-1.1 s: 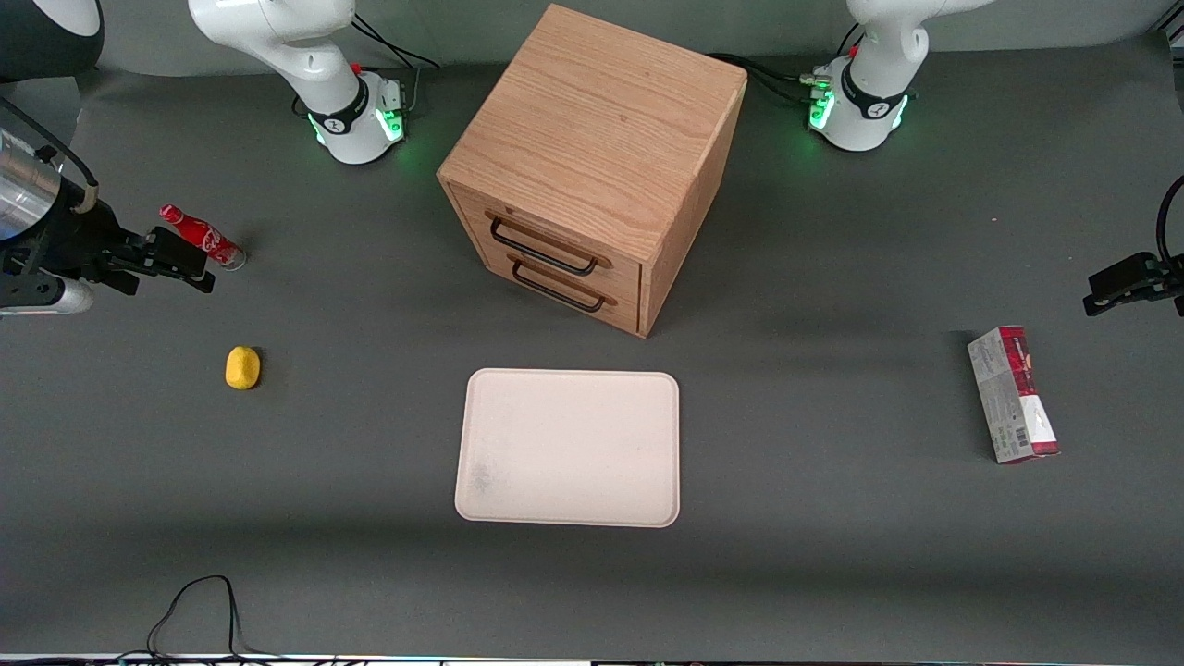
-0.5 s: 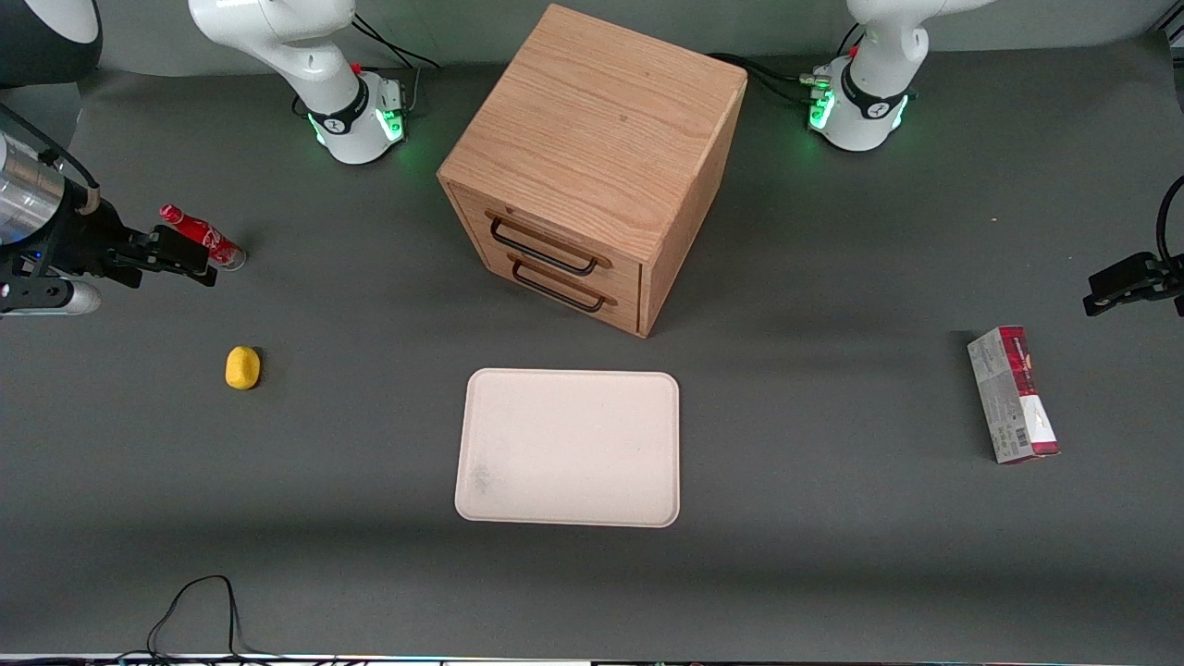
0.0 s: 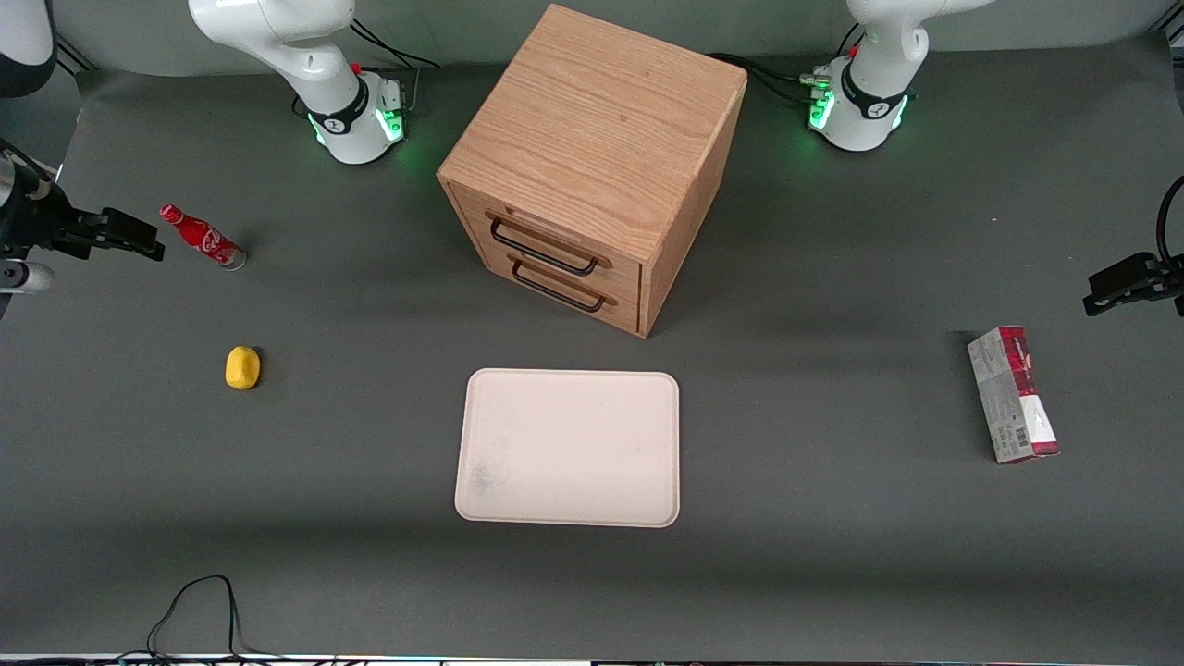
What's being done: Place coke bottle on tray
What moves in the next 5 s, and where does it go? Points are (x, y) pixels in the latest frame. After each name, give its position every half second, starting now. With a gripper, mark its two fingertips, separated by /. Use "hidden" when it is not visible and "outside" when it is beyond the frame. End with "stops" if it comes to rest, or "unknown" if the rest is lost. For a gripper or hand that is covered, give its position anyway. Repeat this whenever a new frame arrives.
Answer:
red coke bottle: (205, 239) (205, 239) (205, 239) (205, 239) (205, 239) (202, 253) (199, 268) (196, 282) (263, 332) (343, 383) (393, 422)
gripper: (94, 254)/(162, 255) (107, 231)/(164, 230) (129, 230)/(177, 225) (160, 221)/(204, 215) (169, 221)/(198, 217) (176, 221)/(191, 220) (165, 231)/(183, 228) (151, 254)/(174, 251) (216, 303)/(242, 297) (302, 366)/(326, 359) (357, 409)/(378, 401)

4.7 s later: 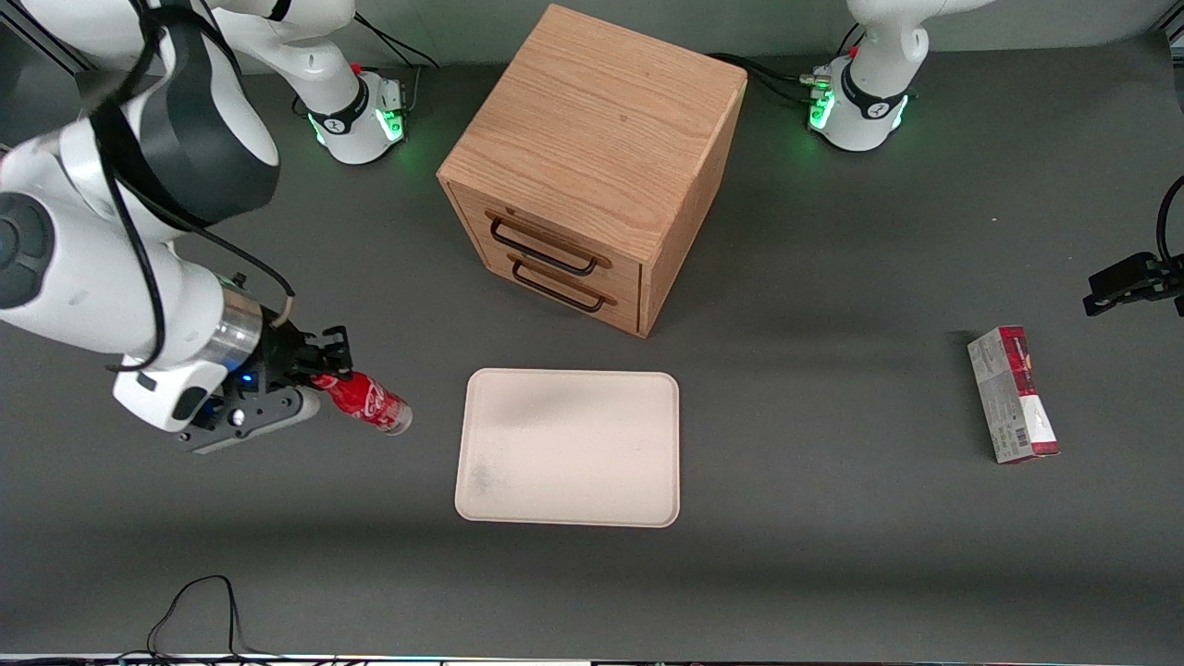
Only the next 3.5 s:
red coke bottle: (366, 401) (412, 437) (458, 473) (477, 488) (485, 493) stops
gripper: (325, 382)/(348, 374) (382, 424)/(403, 416) (432, 465)/(451, 458) (453, 473)/(472, 466) (432, 483)/(484, 465) (307, 425)/(374, 413) (179, 291)/(245, 288) (142, 245)/(207, 238)

